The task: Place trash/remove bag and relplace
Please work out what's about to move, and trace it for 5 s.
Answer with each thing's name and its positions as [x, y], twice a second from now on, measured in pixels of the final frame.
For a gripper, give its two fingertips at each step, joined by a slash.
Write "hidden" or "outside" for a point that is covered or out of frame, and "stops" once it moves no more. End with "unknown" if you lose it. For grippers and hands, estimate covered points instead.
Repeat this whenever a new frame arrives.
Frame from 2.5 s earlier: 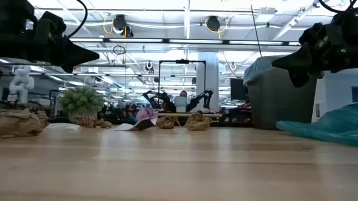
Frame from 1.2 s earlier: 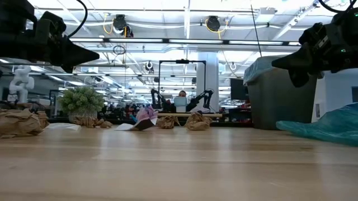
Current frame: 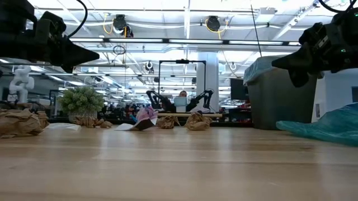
crumpled brown paper: [199, 119] [199, 119] [199, 119] [199, 119] [199, 119] [199, 119] [199, 119] [201, 120] [214, 80] [252, 55] hidden
robot's left gripper: [99, 58]/[99, 58] [99, 58]/[99, 58] [99, 58]/[99, 58] [99, 58]/[99, 58] [99, 58]/[99, 58] [99, 58]/[99, 58] [99, 57]/[99, 57] [100, 45]/[100, 45] [97, 23]/[97, 23] [89, 8]/[89, 8] [89, 9]/[89, 9]
robot's right gripper: [271, 63]/[271, 63] [270, 43]/[270, 43] [271, 38]/[271, 38] [275, 2]/[275, 2] [204, 7]/[204, 7] [193, 69]/[194, 71] [192, 105]/[194, 104] [194, 118]/[196, 117] [204, 74]/[204, 74] [250, 37]/[250, 37] [256, 45]/[260, 45]

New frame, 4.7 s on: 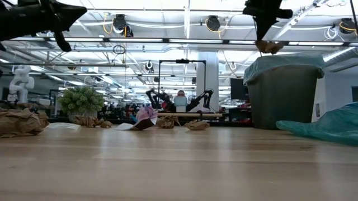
crumpled brown paper: [197, 126] [197, 126] [197, 126] [197, 126] [201, 112] [228, 66] [261, 46] hidden hidden hidden hidden
robot's left gripper: [89, 9]/[89, 9] [89, 9]/[89, 9] [89, 13]/[89, 13] [89, 16]/[89, 16] [89, 16]/[89, 16] [89, 17]/[89, 17] [90, 18]/[90, 18] stops
robot's right gripper: [258, 42]/[258, 42] [237, 33]/[242, 40] [208, 44]/[208, 52] [199, 107]/[197, 109] [200, 121]/[199, 121] [219, 45]/[219, 45] [265, 47]/[265, 47] [259, 51]/[266, 51] [195, 30]/[196, 37] [169, 85]/[171, 88] [166, 107]/[170, 107]

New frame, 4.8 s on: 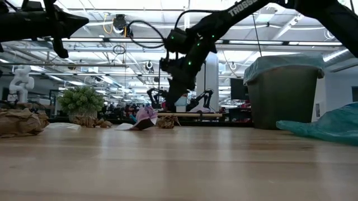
crumpled brown paper: [166, 122] [166, 122] [167, 122] [167, 123] [166, 123] [171, 93] [210, 46] [254, 41] hidden hidden hidden
robot's left gripper: [91, 20]/[91, 20] [91, 20]/[91, 20] [91, 20]/[91, 20] [89, 15]/[89, 15] [89, 15]/[89, 15] [87, 13]/[87, 13] outside outside outside stops
robot's right gripper: [166, 104]/[170, 105] [161, 107]/[166, 107] [170, 108]/[170, 108] [171, 89]/[172, 91] [164, 115]/[171, 117] [167, 98]/[168, 98] [224, 37]/[224, 37] [269, 46]/[269, 46] [262, 52]/[272, 52] [252, 49]/[259, 51] [255, 56]/[260, 57]

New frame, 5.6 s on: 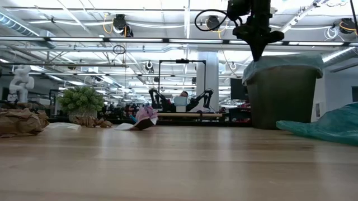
dark trash bin with teal liner: [282, 92] [259, 89] [234, 85] stops
crumpled pink and blue wrapper: [145, 116] [145, 116] [145, 116] [145, 116] [145, 116] [145, 116] [144, 116] [146, 117] [153, 87] [174, 49] [202, 20]
robot's left gripper: outside outside outside outside [134, 43]/[134, 43] [134, 91]/[137, 90] [139, 108]/[147, 107] [144, 124]/[152, 125] [155, 99]/[156, 99] [160, 12]/[160, 12] outside
robot's right gripper: [256, 63]/[256, 63] [236, 51]/[236, 51] [233, 40]/[233, 41] [220, 28]/[227, 40] outside outside outside outside outside outside outside

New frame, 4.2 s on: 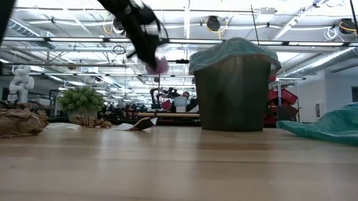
crumpled pink and blue wrapper: [157, 66] [185, 38] [213, 9] hidden hidden hidden hidden hidden hidden hidden hidden
small brown paper wad: [91, 122] [91, 122] [91, 122] [91, 122] [91, 122] [91, 122] [91, 122] [91, 122] [91, 122] [92, 121] [107, 93]
robot's left gripper: [155, 69]/[155, 68] outside [211, 9]/[211, 9] [221, 31]/[225, 25] [217, 31]/[223, 22] [146, 6]/[150, 2] [124, 36]/[127, 34] [99, 98]/[99, 98] [91, 111]/[94, 110] [88, 127]/[92, 128] [107, 101]/[107, 101]

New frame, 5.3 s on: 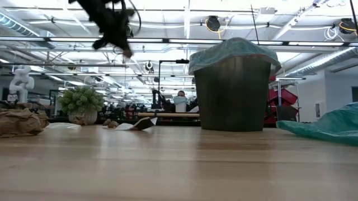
small brown paper wad: [127, 52] [173, 4] [216, 12] hidden hidden hidden hidden hidden hidden hidden hidden
small brown paper wad: [111, 124] [111, 124] [111, 124] [111, 124] [111, 124] [111, 124] [111, 120] [112, 116] [113, 112] [152, 81] [191, 50]
robot's left gripper: [131, 53]/[131, 53] outside [216, 6]/[217, 5] [217, 12]/outside [174, 19]/[177, 12] [116, 40]/[116, 40] [101, 103]/[102, 102] [107, 121]/[112, 121] [114, 114]/[114, 113] [158, 36]/[158, 36] [206, 9]/[206, 9]

